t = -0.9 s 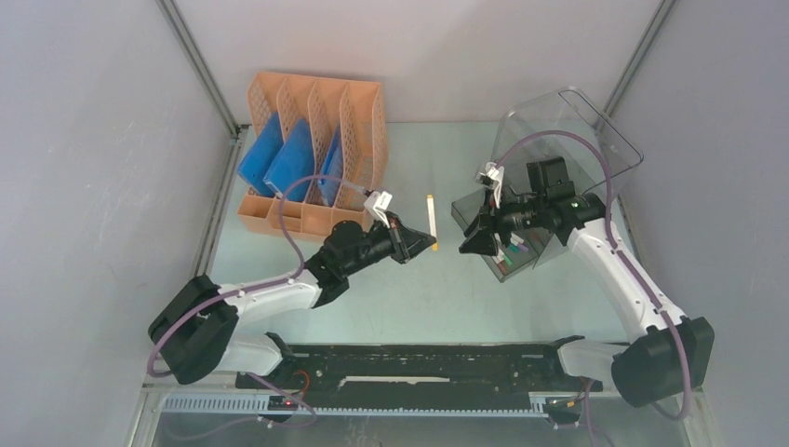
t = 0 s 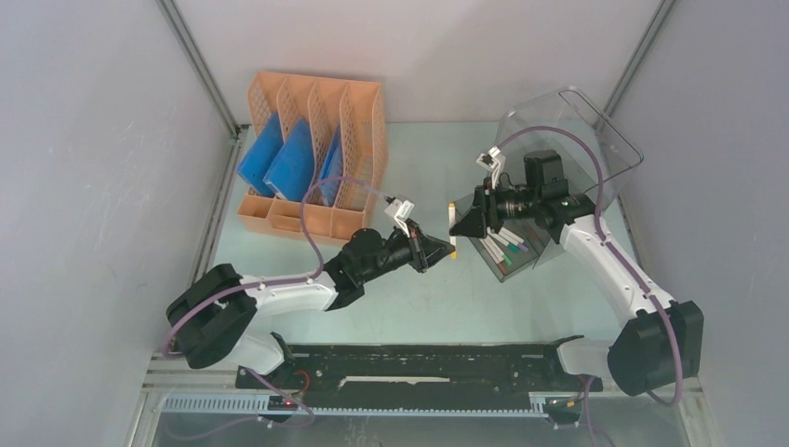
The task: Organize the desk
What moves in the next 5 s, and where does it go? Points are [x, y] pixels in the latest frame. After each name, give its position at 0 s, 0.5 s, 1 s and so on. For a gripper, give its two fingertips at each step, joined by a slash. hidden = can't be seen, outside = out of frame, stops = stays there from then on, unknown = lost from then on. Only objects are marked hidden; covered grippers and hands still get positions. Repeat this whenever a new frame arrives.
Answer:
white marker with yellow cap: [452, 231] [451, 230] [451, 230] [465, 223] [484, 227] [499, 241] [499, 242] hidden hidden hidden hidden
smoky plastic drawer: [501, 232] [501, 232] [501, 232] [501, 232] [501, 232] [501, 232] [501, 232] [509, 228] [521, 221] [529, 217] [529, 217]
robot's left gripper: [454, 247]/[454, 247] [455, 246]/[455, 246] [445, 239]/[454, 244] [401, 226]/[426, 238] [342, 233]/[373, 236] [334, 235]/[365, 236] [329, 234]/[359, 233] [327, 238]/[357, 236] stops
robot's right gripper: [450, 231]/[456, 224] [449, 229]/[449, 229] [447, 231]/[447, 231] [461, 222]/[461, 222] [490, 215]/[490, 215] [494, 226]/[502, 219] [476, 234]/[478, 231] [459, 257]/[459, 257] [478, 253]/[478, 253] [515, 237]/[515, 237] [500, 227]/[500, 227]

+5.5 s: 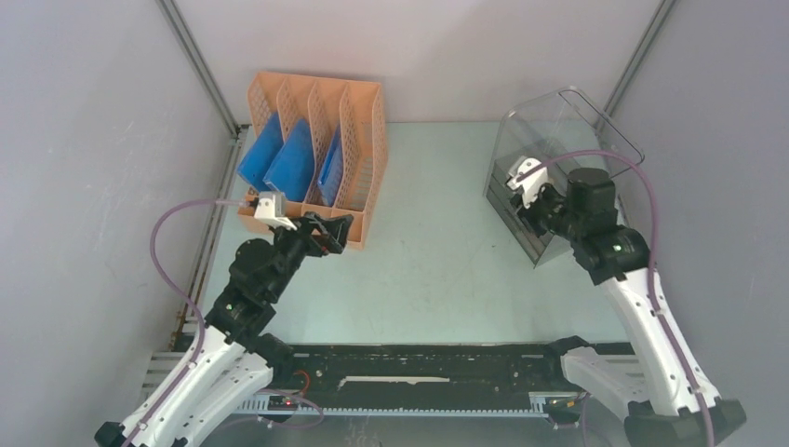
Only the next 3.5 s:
robot's left gripper: [321, 215]/[351, 215] [305, 198]/[339, 203] [285, 196]/[321, 202] [284, 205]/[318, 214] [318, 208]/[349, 212] [337, 200]/[367, 206] [323, 195]/[356, 202] [305, 192]/[340, 199]
robot's right gripper: [511, 208]/[515, 203] [509, 199]/[538, 167] [514, 187]/[546, 161] [524, 184]/[556, 164] [524, 176]/[556, 159] [540, 156]/[572, 148] [523, 162]/[558, 149] [519, 176]/[555, 156]

